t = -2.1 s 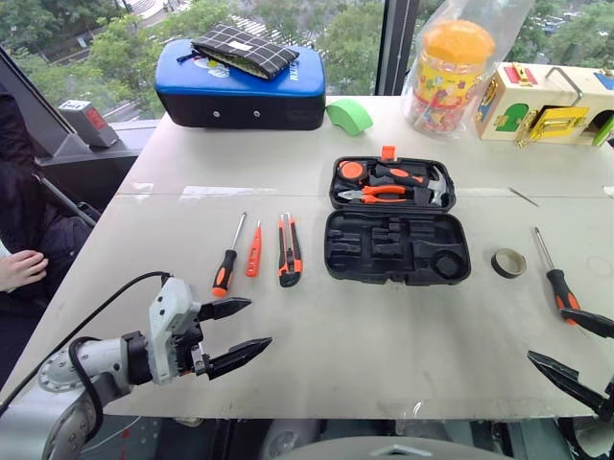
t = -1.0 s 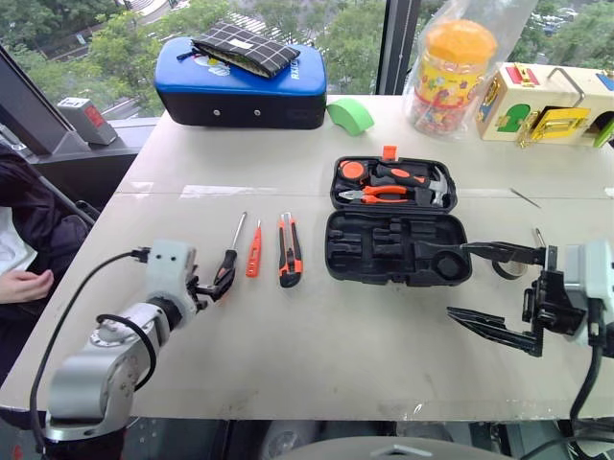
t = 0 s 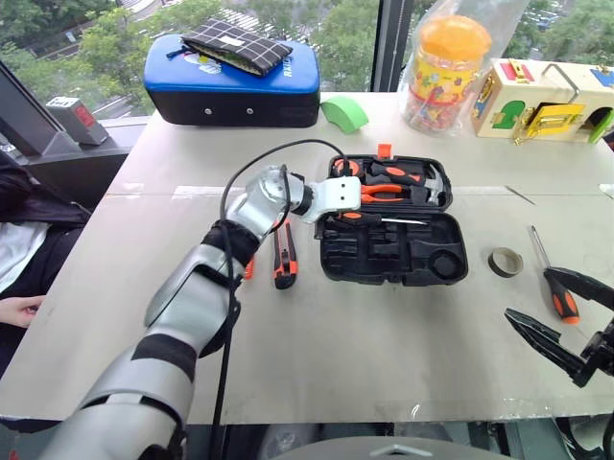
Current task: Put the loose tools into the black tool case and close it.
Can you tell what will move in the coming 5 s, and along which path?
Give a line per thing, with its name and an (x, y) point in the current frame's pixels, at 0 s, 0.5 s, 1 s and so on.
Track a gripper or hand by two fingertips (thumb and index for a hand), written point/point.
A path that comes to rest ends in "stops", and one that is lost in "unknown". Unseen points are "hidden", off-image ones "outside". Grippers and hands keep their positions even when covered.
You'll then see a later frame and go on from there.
black and orange screwdriver: (557, 280) (557, 280) (557, 280) (557, 280) (557, 280) (557, 280) (535, 265) (421, 224) (410, 235) stops
left gripper: (356, 218)/(357, 225) (361, 212)/(361, 220) (364, 207)/(364, 214) (369, 209)/(370, 216) (372, 216)/(376, 221) (390, 251)/(390, 301) (378, 248)/(386, 297) (308, 236)/(331, 272) (288, 246)/(316, 282) (285, 243)/(315, 280) (284, 242)/(314, 278)
right gripper: (544, 270)/(505, 310) (543, 266)/(501, 310) (542, 259)/(498, 302) (547, 255)/(499, 293) (557, 251)/(506, 282) (576, 287)/(545, 300) (556, 277)/(542, 290) (448, 229)/(446, 242) (441, 229)/(440, 241) (440, 226)/(439, 239) (428, 220)/(426, 231)

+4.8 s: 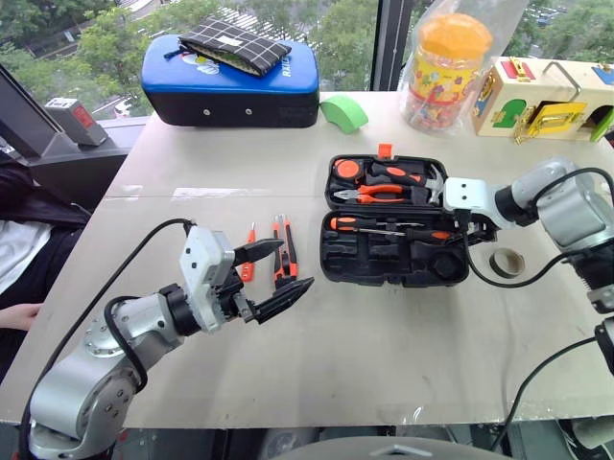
orange voltage tester pen: (250, 253) (250, 253) (250, 253) (252, 252) (258, 245) (334, 237) (358, 237) stops
left gripper: (285, 241)/(315, 279) (283, 242)/(313, 278) (260, 249)/(297, 272) (234, 252)/(269, 254) (248, 250)/(265, 250) (328, 235)/(343, 249) (347, 230)/(356, 245) (350, 228)/(350, 251) (355, 227)/(357, 233) (357, 227)/(359, 233) (357, 233)/(359, 239)
right gripper: (442, 228)/(441, 241) (407, 209)/(404, 215) (413, 229)/(411, 235) (409, 234)/(407, 283) (418, 234)/(414, 295) (468, 245)/(452, 304) (487, 260)/(465, 315) (493, 261)/(467, 314) (493, 255)/(465, 307) stops
human hand on the right: (42, 305)/(36, 316) (40, 308)/(35, 318) (41, 309)/(35, 319) (47, 302)/(41, 313) stops

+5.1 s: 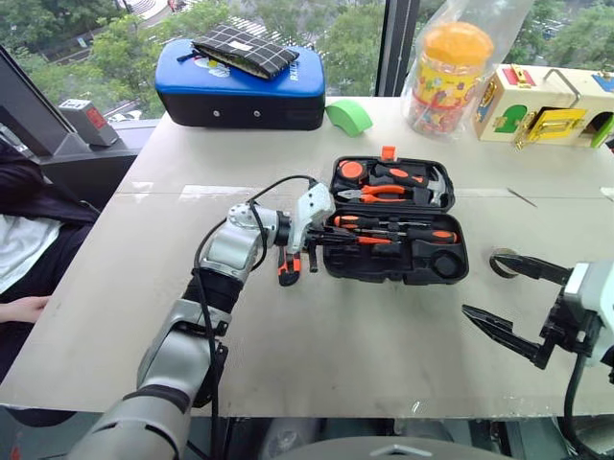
orange and black utility knife: (289, 251) (289, 251) (289, 251) (289, 251) (289, 251) (289, 251) (287, 247) (305, 238) (370, 238) (374, 254) (373, 256)
left gripper: (357, 235)/(359, 241) (358, 230)/(360, 236) (359, 227)/(361, 233) (360, 223)/(361, 228) (360, 221)/(361, 226) (279, 205)/(307, 215) (278, 235)/(299, 239) (291, 245)/(309, 248) (342, 235)/(352, 252) (348, 244)/(356, 263) (352, 240)/(359, 262)
right gripper: (492, 257)/(461, 307) (492, 257)/(461, 308) (492, 257)/(461, 307) (492, 257)/(460, 307) (485, 256)/(456, 308) (469, 251)/(444, 303) (466, 256)/(443, 308) (466, 258)/(443, 310) (477, 260)/(451, 311) (494, 265)/(465, 316) (506, 264)/(473, 314)

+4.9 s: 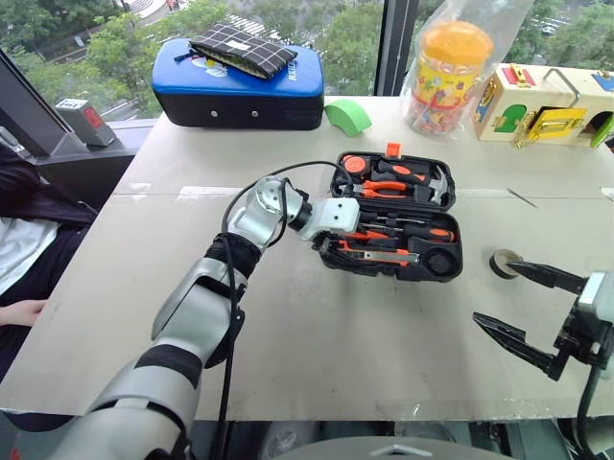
roll of black tape: (508, 263) (508, 263) (508, 263) (507, 262) (506, 260) (504, 258) (464, 253) (450, 259) (448, 263) (445, 261) (441, 259)
left gripper: (350, 241)/(358, 265) (361, 238)/(365, 250) (372, 241)/(374, 246) (379, 245)/(382, 254) (380, 251)/(384, 270) (381, 256)/(387, 286) (372, 259)/(380, 292) (369, 257)/(377, 287) (355, 225)/(372, 248) (345, 206)/(352, 220) (339, 201)/(336, 211)
right gripper: (506, 264)/(473, 314) (506, 264)/(474, 314) (512, 267)/(477, 316) (523, 261)/(487, 302) (512, 256)/(488, 287) (501, 252)/(489, 272) (457, 247)/(448, 265) (443, 254)/(437, 272) (438, 234)/(423, 256) (444, 220)/(437, 236) (448, 214)/(450, 224)
human hand on the right: (46, 301)/(41, 311) (47, 301)/(43, 311) (54, 298)/(48, 309) (58, 283)/(54, 294) (53, 266)/(54, 276) (47, 250)/(55, 257) (47, 241)/(57, 247) (50, 240)/(60, 246) (51, 240)/(60, 245) (46, 244)/(56, 249) (42, 248)/(53, 252)

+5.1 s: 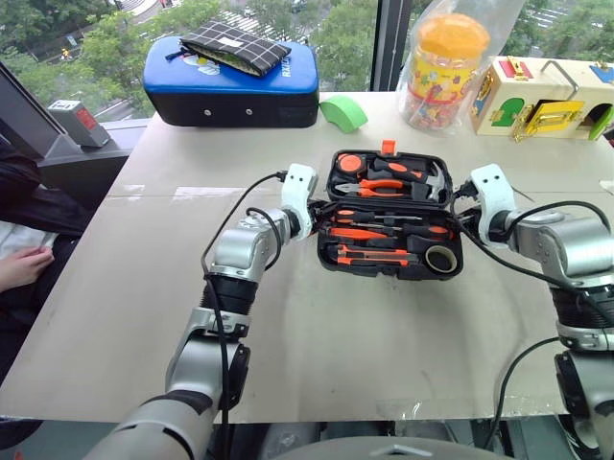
black and orange screwdriver: (370, 217) (368, 236) (363, 263) (362, 273) (362, 273) (363, 239) (366, 229) hidden hidden hidden hidden
black and orange screwdriver: (408, 229) (408, 248) (406, 278) (406, 289) (406, 289) (403, 252) (406, 243) hidden hidden hidden hidden
orange voltage tester pen: (360, 234) (359, 255) (353, 286) (351, 297) (351, 297) (352, 259) (356, 248) hidden hidden hidden hidden
orange and black utility knife: (373, 257) (373, 280) (369, 314) (366, 327) (366, 327) (366, 283) (369, 272) hidden hidden hidden hidden
roll of black tape: (440, 259) (445, 280) (445, 314) (445, 329) (445, 329) (439, 285) (440, 274) hidden hidden hidden hidden
black tool case: (390, 216) (390, 233) (386, 261) (386, 272) (386, 272) (386, 225) (391, 213) (390, 227) (388, 242) (388, 254) (387, 245)
left gripper: (339, 203)/(336, 214) (334, 223)/(331, 232) (324, 235)/(323, 244) (324, 206)/(328, 213) (322, 209)/(322, 216) (323, 171)/(322, 178) (320, 163)/(324, 170) (320, 203)/(324, 209) (320, 242)/(323, 248) (324, 268)/(327, 273) (341, 253)/(344, 258)
right gripper: (447, 214)/(449, 223) (449, 229)/(451, 241) (445, 244)/(446, 257) (431, 221)/(430, 228) (444, 223)/(445, 230) (446, 189)/(447, 196) (460, 183)/(461, 191) (461, 209)/(461, 218) (462, 236)/(461, 245) (462, 247)/(463, 256) (457, 250)/(458, 258)

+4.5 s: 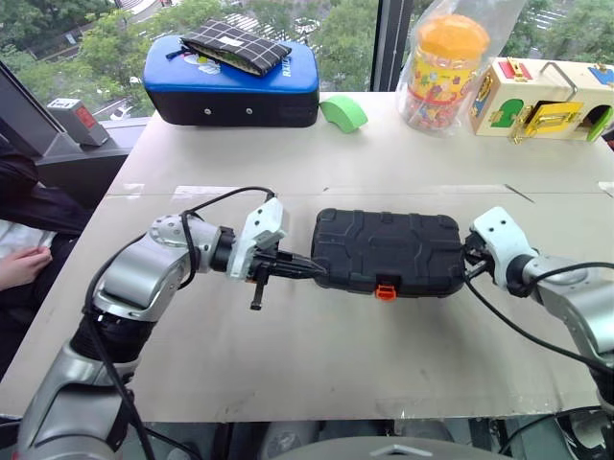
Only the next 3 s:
black tool case: (388, 254) (387, 245) (387, 237) (386, 235) stops
left gripper: (324, 268)/(327, 273) (341, 253)/(344, 258) (357, 237)/(360, 243) (359, 244)/(361, 250) (356, 245)/(358, 251) stops
right gripper: (462, 247)/(463, 256) (457, 250)/(458, 258) (452, 252)/(453, 260) (415, 270)/(413, 276) (399, 271)/(397, 278) (390, 265)/(388, 271) (394, 231)/(392, 236)
human hand on the right: (39, 248)/(50, 252) (35, 252)/(47, 256) (31, 255)/(45, 259) (34, 257)/(46, 260) (34, 259)/(45, 263) (36, 260)/(47, 264) (39, 261)/(50, 264)

